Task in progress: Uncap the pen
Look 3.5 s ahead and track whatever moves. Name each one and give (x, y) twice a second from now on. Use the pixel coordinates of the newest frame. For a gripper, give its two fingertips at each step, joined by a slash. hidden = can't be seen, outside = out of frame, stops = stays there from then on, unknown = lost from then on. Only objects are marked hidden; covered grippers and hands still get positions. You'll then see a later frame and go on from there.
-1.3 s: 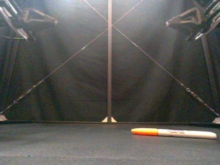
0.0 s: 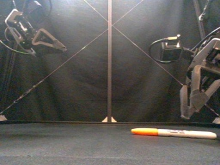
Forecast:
white marker pen with orange cap: (174, 133) (174, 133) (172, 133) (152, 116) (125, 88) (110, 78) (102, 81) (100, 79)
robot's left gripper: (59, 48)/(57, 44) (61, 55)/(56, 47) (61, 55)/(57, 47) (67, 53)/(63, 45) (77, 58)/(73, 50) (81, 65)/(78, 54) (81, 76)/(80, 67) (81, 78)/(80, 68)
robot's right gripper: (187, 95)/(177, 106) (184, 107)/(174, 117) (182, 118)/(174, 124) (170, 115)/(166, 117) (130, 75)/(129, 77) (116, 74)/(115, 76) (110, 74)/(110, 75) (108, 71)/(108, 73)

